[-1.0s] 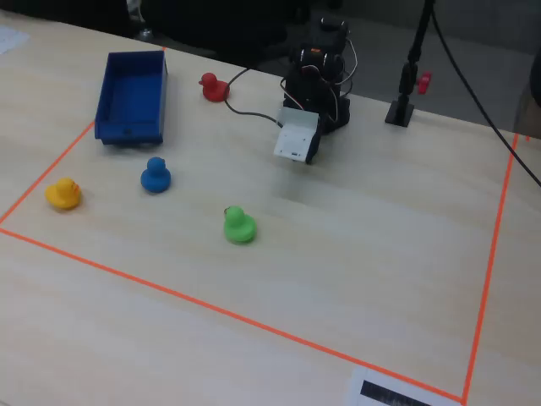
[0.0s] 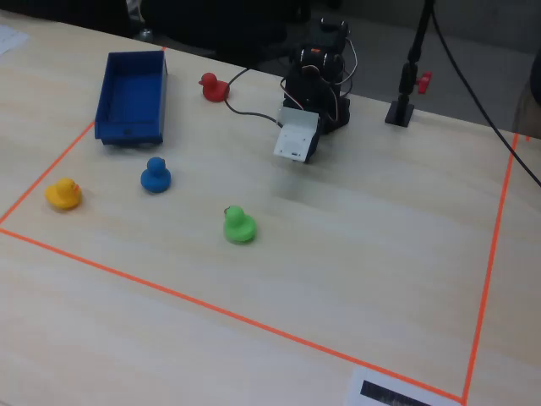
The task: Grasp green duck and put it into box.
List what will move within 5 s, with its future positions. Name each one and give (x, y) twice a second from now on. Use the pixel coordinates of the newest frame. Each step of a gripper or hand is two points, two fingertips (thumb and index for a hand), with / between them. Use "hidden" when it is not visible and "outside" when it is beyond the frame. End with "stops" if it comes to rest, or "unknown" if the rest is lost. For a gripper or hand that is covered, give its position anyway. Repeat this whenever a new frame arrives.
green rubber duck: (239, 225) (239, 225) (239, 225) (239, 225) (239, 225) (237, 225) (232, 224) (227, 223) (200, 182) (128, 103) (131, 79)
black robot gripper: (292, 159)/(307, 162) (292, 159)/(306, 162) (291, 159)/(306, 162) (278, 164)/(294, 169) (241, 184)/(274, 194) (220, 208)/(262, 220) (218, 216)/(250, 225) (216, 224)/(238, 231) (194, 184)/(208, 193) (123, 103)/(130, 116) (129, 79)/(131, 90)

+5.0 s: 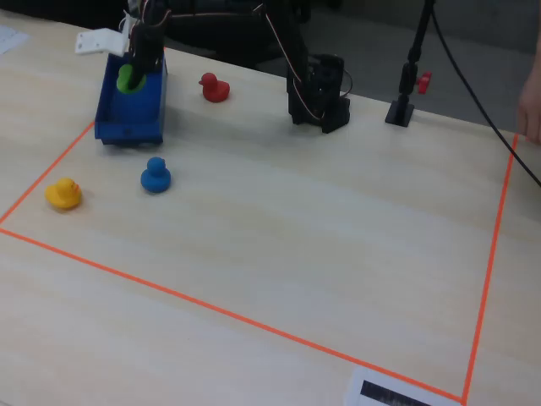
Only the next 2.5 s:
green rubber duck: (131, 79) (130, 94) (140, 97) (134, 91) stops
black robot gripper: (129, 79)/(131, 90) (119, 90)/(121, 107) (162, 115)/(167, 130) (241, 156)/(248, 158) (272, 158)/(278, 160) (291, 160)/(295, 161)
human hand: (522, 134)/(533, 141) (511, 140)/(523, 147) outside outside outside outside

